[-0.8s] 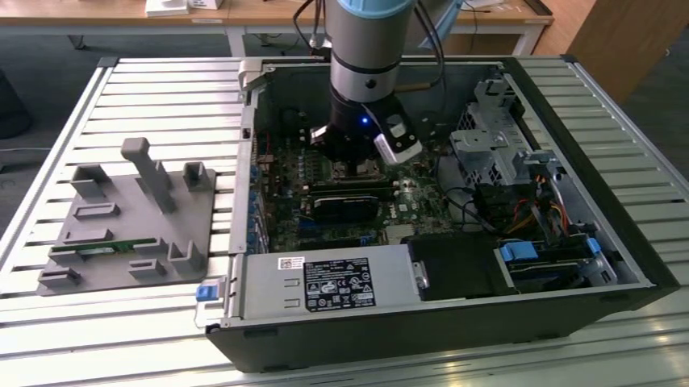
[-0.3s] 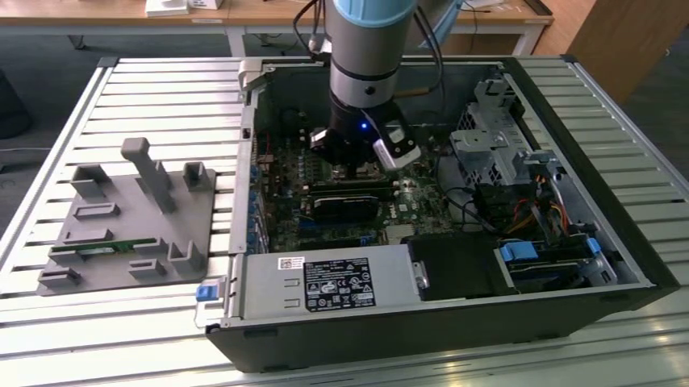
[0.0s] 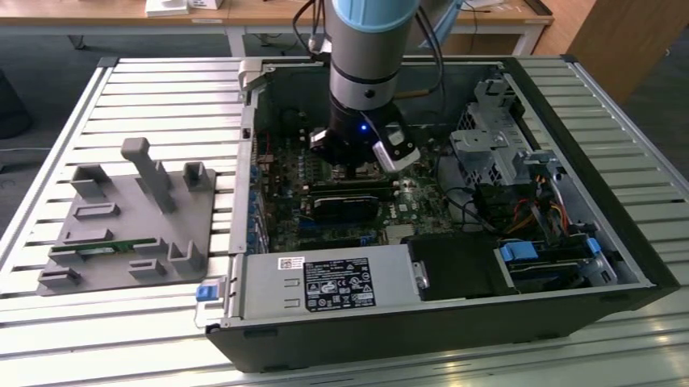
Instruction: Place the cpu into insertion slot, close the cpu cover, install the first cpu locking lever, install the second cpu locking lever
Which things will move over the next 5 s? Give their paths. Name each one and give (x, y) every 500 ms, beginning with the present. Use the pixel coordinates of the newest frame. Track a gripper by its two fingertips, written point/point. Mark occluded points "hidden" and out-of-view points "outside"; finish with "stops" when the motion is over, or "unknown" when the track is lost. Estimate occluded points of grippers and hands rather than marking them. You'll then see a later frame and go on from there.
gripper: (350, 182)/(350, 182) (349, 183)/(348, 183) (344, 185)/(343, 185) (342, 188)/(342, 188) (339, 188)/(339, 188) (338, 188)/(338, 188) stops

